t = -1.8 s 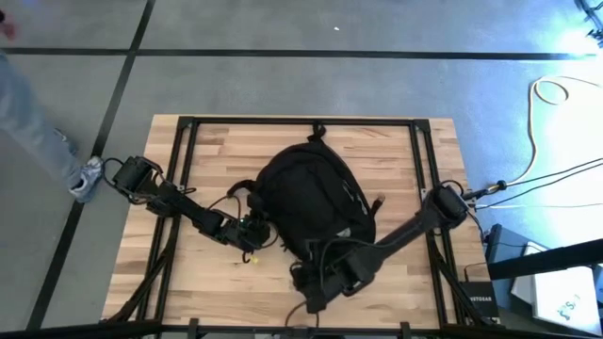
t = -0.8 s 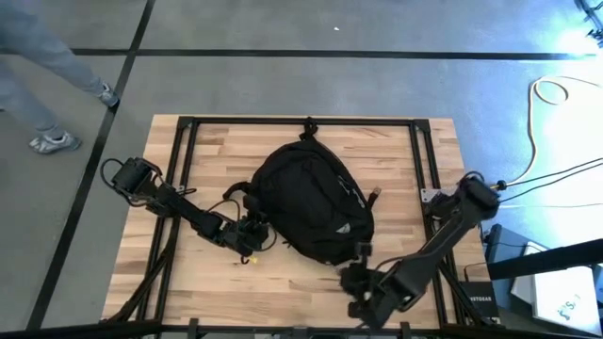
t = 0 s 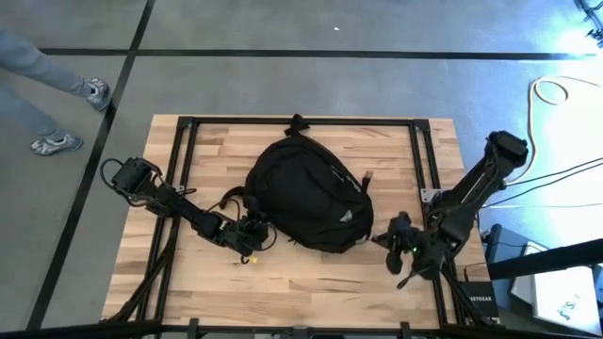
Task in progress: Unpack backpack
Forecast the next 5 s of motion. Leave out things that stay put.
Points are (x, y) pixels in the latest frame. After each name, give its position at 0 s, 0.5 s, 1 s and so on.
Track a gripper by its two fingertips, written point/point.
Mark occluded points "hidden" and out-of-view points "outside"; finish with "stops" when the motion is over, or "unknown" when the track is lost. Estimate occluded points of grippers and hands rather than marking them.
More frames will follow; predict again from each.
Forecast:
black backpack: (308, 194) (303, 186) (305, 190) (304, 194) (287, 192) (274, 191) (271, 188) (269, 186) (264, 194) (259, 202) (257, 205)
robot's left gripper: (271, 213)/(271, 213) (271, 214)/(271, 214) (278, 215)/(278, 222) (298, 229)/(297, 253) (321, 254)/(317, 273) (309, 221)/(311, 235) (296, 213)/(299, 224) (296, 229)/(296, 229) (279, 237)/(279, 237) (267, 253)/(267, 253) (267, 245)/(267, 245)
robot's right gripper: (372, 243)/(372, 243) (385, 211)/(385, 211) (377, 208)/(377, 208) (368, 215)/(368, 215) (338, 223)/(338, 223) (307, 228)/(307, 228) (306, 232)/(306, 232) (309, 232)/(309, 232) (319, 230)/(319, 230) (318, 232)/(318, 232) (309, 260)/(310, 254)

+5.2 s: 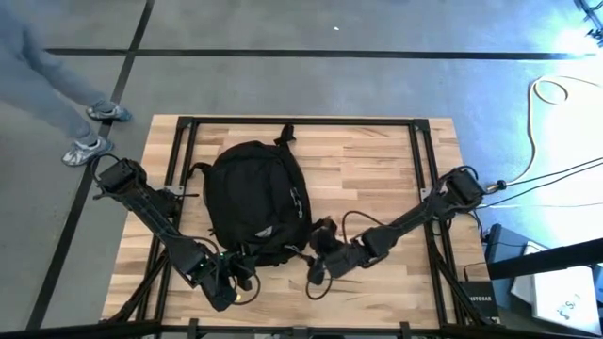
black backpack: (257, 204) (257, 204) (257, 204) (257, 202) (262, 208) (260, 219) (252, 221) (250, 220) (252, 215) (257, 209) (259, 209)
robot's left gripper: (267, 245)/(267, 245) (267, 245)/(267, 245) (267, 245)/(267, 245) (267, 244)/(267, 244) (270, 254)/(270, 254) (254, 276)/(254, 276) (249, 286)/(249, 286) (251, 286)/(251, 286) (255, 279)/(255, 280) (277, 259)/(274, 277) (276, 218)/(274, 239)
robot's right gripper: (298, 255)/(302, 242) (294, 256)/(297, 247) (294, 253)/(294, 253) (310, 237)/(310, 237) (326, 227)/(326, 227) (325, 222)/(325, 222) (313, 202)/(313, 202) (307, 185)/(307, 185) (305, 183)/(305, 183) (310, 182)/(310, 182) (312, 181)/(312, 181)

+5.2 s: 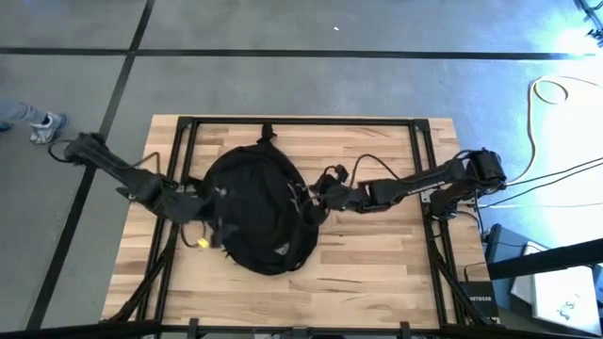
black backpack: (260, 209) (270, 213) (280, 216) (290, 221) (300, 226) (304, 227) (309, 227) (312, 226) (311, 225) (306, 226) (301, 226)
robot's left gripper: (254, 203)/(253, 224) (236, 197)/(240, 211) (230, 192)/(235, 207) (238, 191)/(242, 206) (243, 219)/(245, 235) (254, 218)/(259, 233) (270, 216)/(272, 229) (270, 216)/(270, 221) (271, 221)/(271, 221) (265, 219)/(265, 219) (257, 215)/(257, 218)
robot's right gripper: (309, 186)/(309, 186) (314, 191)/(314, 191) (331, 200)/(331, 200) (353, 219)/(353, 219) (367, 230)/(367, 230) (366, 230)/(366, 230) (359, 221)/(359, 221) (351, 215)/(351, 215) (343, 215)/(345, 211) (342, 232)/(347, 213) (344, 226)/(348, 207)

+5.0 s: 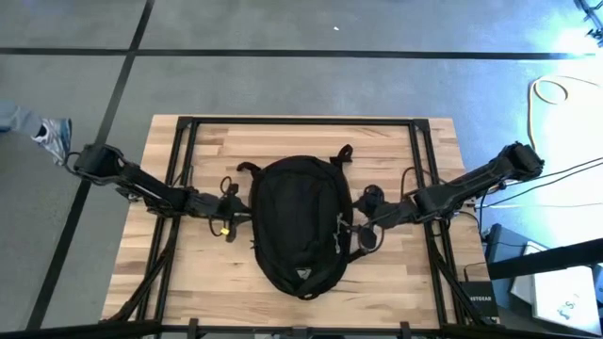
robot's left gripper: (257, 215)/(257, 218) (247, 212)/(249, 224) (250, 203)/(250, 217) (247, 197)/(247, 212) (248, 198)/(247, 207) (247, 202)/(247, 202) (240, 200)/(240, 200) (232, 194)/(232, 194) (229, 193)/(229, 193) (233, 190)/(233, 190) (234, 195)/(234, 195)
robot's right gripper: (344, 226)/(348, 207) (345, 227)/(349, 208) (345, 221)/(349, 202) (343, 216)/(345, 207) (341, 210)/(342, 202) (340, 205)/(341, 205) (358, 203)/(358, 203) (377, 203)/(377, 203) (377, 199)/(377, 199) (377, 195)/(377, 195) (375, 194)/(375, 194)

